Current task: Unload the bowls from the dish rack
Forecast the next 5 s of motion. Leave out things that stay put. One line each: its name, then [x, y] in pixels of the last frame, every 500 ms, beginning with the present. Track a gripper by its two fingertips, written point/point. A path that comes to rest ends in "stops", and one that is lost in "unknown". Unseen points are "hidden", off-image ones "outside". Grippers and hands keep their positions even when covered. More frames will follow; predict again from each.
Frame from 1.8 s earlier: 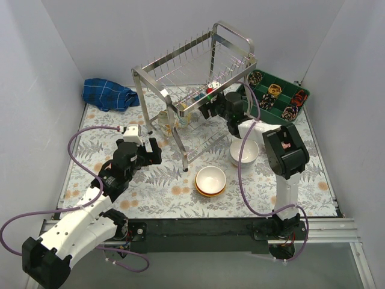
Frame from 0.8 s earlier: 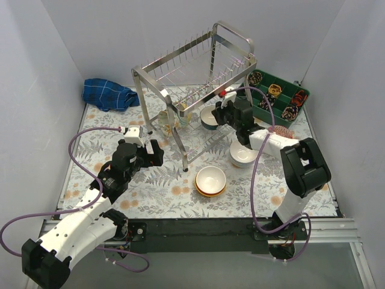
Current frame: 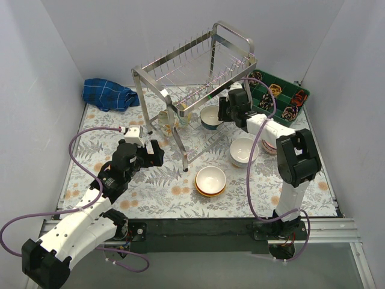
dark teal bowl with white inside: [211, 117] [217, 119] [237, 127] [264, 144] [280, 160] [284, 167] stops
robot's right gripper: [218, 115]/[226, 114] [225, 118]/[225, 118] [245, 124]/[245, 124] [279, 148]/[279, 148] [295, 166]/[295, 166] [296, 176]/[296, 176] [292, 164]/[305, 177] [286, 134]/[306, 144] [230, 129]/[246, 127] [198, 119]/[210, 114] [186, 118]/[195, 112]

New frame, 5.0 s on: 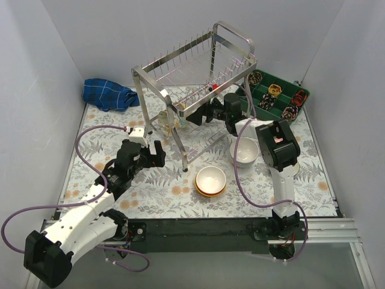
yellow and blue patterned bowl: [182, 116] [183, 115] [183, 115] [187, 113] [198, 115] [204, 126] [206, 145] [204, 166] [203, 173] [190, 173] [167, 167]
robot's left gripper: [144, 151]/[165, 152] [144, 152]/[165, 153] [145, 152]/[166, 153] [145, 151]/[165, 152] [146, 151]/[167, 153] [157, 154]/[175, 155] [168, 163]/[183, 160] [184, 172]/[196, 169] [193, 174]/[194, 174] [182, 175]/[183, 175] [152, 170]/[154, 170]
robot's right gripper: [187, 118]/[196, 112] [182, 118]/[189, 112] [182, 118]/[187, 113] [184, 117]/[191, 111] [191, 116]/[201, 111] [201, 124]/[211, 122] [208, 149]/[215, 147] [207, 168]/[211, 167] [207, 174]/[209, 173] [206, 174]/[209, 172] [210, 165]/[220, 159]

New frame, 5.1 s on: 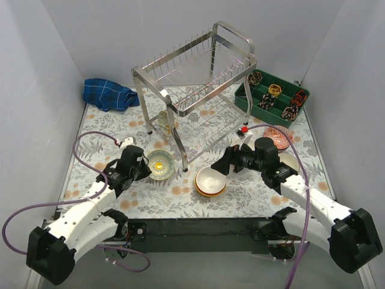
yellow and blue patterned bowl: [159, 165] [150, 160] [143, 156] stops
robot's left gripper: [147, 169]/[148, 168] [135, 164]/[137, 163] [130, 163]/[138, 158] [126, 160]/[143, 150] [132, 150]/[147, 140] [156, 136]/[169, 125] [164, 126]/[173, 118] [170, 121]/[174, 117] [171, 117]/[171, 117] stops
robot's right gripper: [211, 165]/[222, 160] [214, 164]/[226, 157] [213, 164]/[227, 158] [214, 162]/[227, 155] [215, 160]/[228, 153] [216, 160]/[230, 151] [219, 163]/[233, 154] [220, 165]/[234, 156] stops

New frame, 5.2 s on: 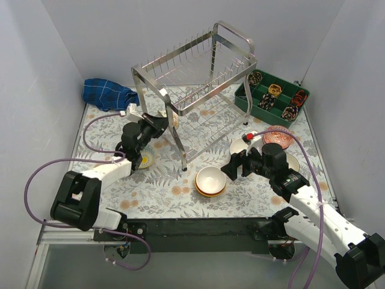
bowl with orange flower and green leaves: [168, 121] [152, 126] [138, 141] [140, 156] [141, 156] stops
robot's left gripper: [170, 118]/[171, 118] [157, 123]/[158, 123] [146, 141]/[147, 141] [147, 153]/[148, 153] [146, 153]/[158, 153] [139, 146]/[161, 145] [113, 141]/[138, 136] [86, 152]/[109, 144] [84, 161]/[105, 155] [88, 162]/[108, 154] [89, 161]/[108, 154]
robot's right gripper: [221, 168]/[235, 159] [221, 168]/[236, 159] [222, 168]/[236, 159] [223, 168]/[237, 159] [223, 169]/[238, 159] [225, 162]/[241, 154] [241, 130]/[261, 129] [284, 131]/[309, 134] [289, 145]/[316, 148] [284, 150]/[309, 152] [284, 151]/[309, 154]

